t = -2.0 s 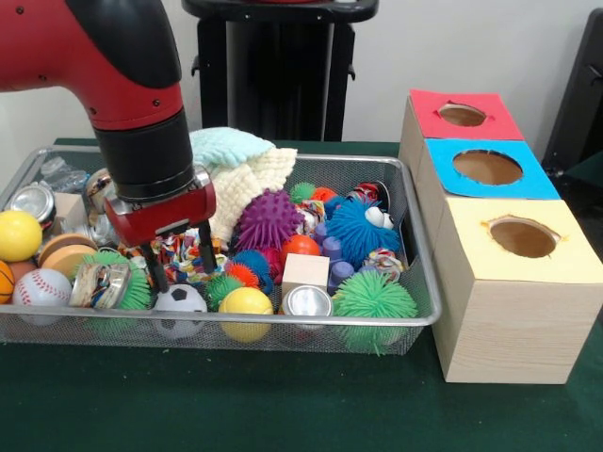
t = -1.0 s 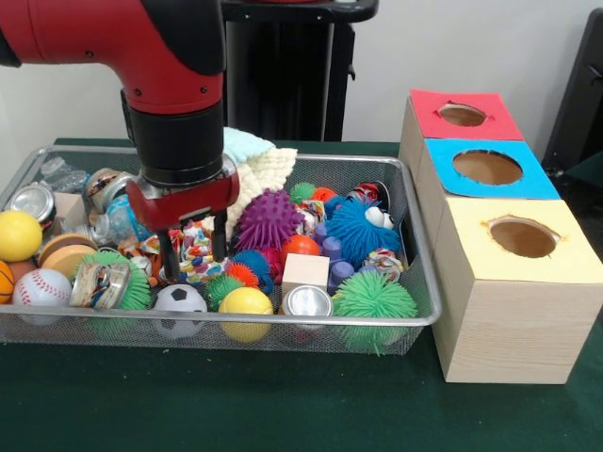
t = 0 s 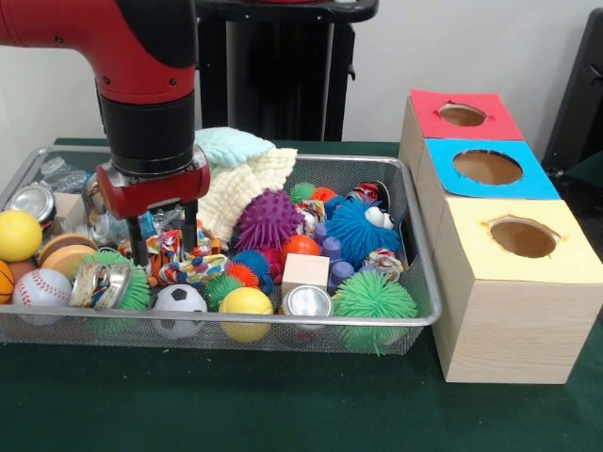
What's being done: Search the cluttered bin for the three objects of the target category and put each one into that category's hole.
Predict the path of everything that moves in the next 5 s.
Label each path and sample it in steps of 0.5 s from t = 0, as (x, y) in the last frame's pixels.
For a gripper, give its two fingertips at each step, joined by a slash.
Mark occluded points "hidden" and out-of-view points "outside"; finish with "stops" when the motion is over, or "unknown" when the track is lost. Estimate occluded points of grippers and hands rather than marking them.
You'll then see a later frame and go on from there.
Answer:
gripper: (181, 255)/(146, 267) (199, 264)/(166, 277) (211, 275)/(177, 289) (204, 266)/(169, 279) (185, 244)/(151, 256) (177, 239)/(143, 250) (172, 238)/(138, 249) (157, 238)/(123, 248) (147, 251)/(110, 259) (168, 260)/(131, 256) (161, 255)/(126, 247)

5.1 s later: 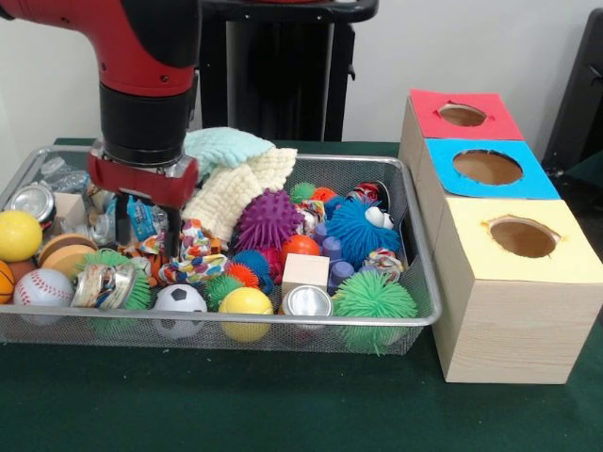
crushed plastic bottle with blue label: (135, 218) (132, 218) (132, 218) (132, 218) (132, 218) (132, 218) (132, 218) (134, 218) (137, 218) (132, 218) (122, 219)
gripper: (156, 253)/(121, 244) (138, 247)/(104, 236) (136, 264)/(104, 249) (148, 259)/(124, 240) (143, 248)/(123, 227) (149, 232)/(132, 210) (153, 238)/(138, 216) (160, 245)/(145, 223) (164, 248)/(149, 227) (158, 251)/(144, 229) (143, 250)/(130, 228)

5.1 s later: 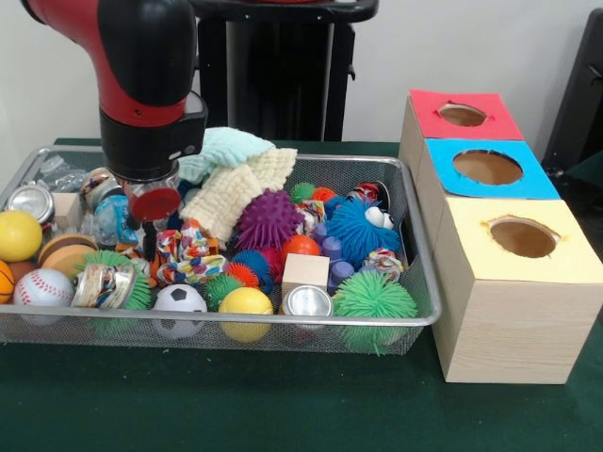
gripper: (141, 250)/(129, 228) (141, 250)/(129, 228) (139, 255)/(127, 233) (130, 264)/(118, 242) (144, 267)/(131, 245) (161, 271)/(147, 249) (164, 266)/(149, 244) (164, 267)/(149, 245) (145, 266)/(132, 244) (129, 272)/(117, 250) (128, 275)/(116, 253)

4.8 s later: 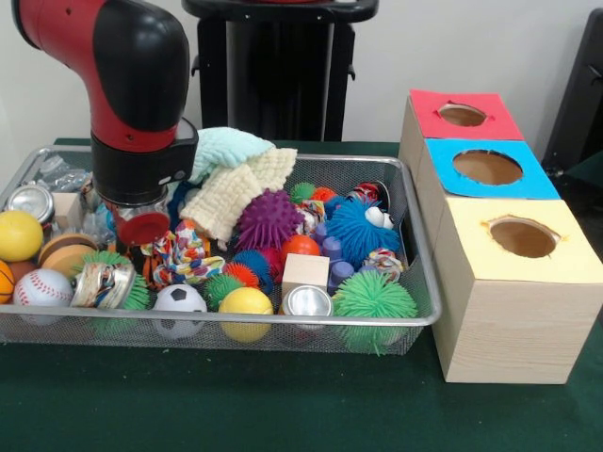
crushed plastic bottle with blue label: (119, 221) (123, 221) (126, 220) (127, 219) (128, 219) (131, 218) stops
gripper: (128, 275)/(116, 253) (128, 277)/(115, 255) (126, 278)/(112, 256) (123, 282)/(109, 260) (125, 284)/(110, 263) (129, 263)/(113, 243) (126, 209)/(108, 190) (133, 196)/(114, 178) (155, 216)/(135, 197) (176, 227)/(155, 207) (182, 241)/(163, 222)

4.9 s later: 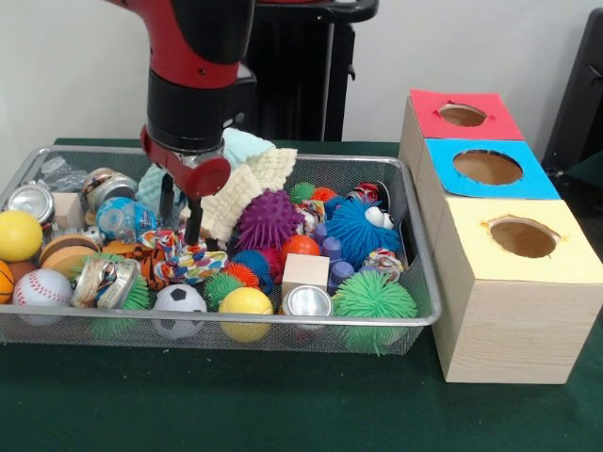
gripper: (181, 237)/(162, 217) (174, 244)/(156, 224) (120, 265)/(101, 248) (126, 272)/(102, 257) (138, 274)/(113, 260) (145, 278)/(119, 264) (149, 281)/(120, 270) (139, 270)/(110, 259) (154, 241)/(125, 230) (172, 233)/(142, 223) (179, 225)/(149, 215)

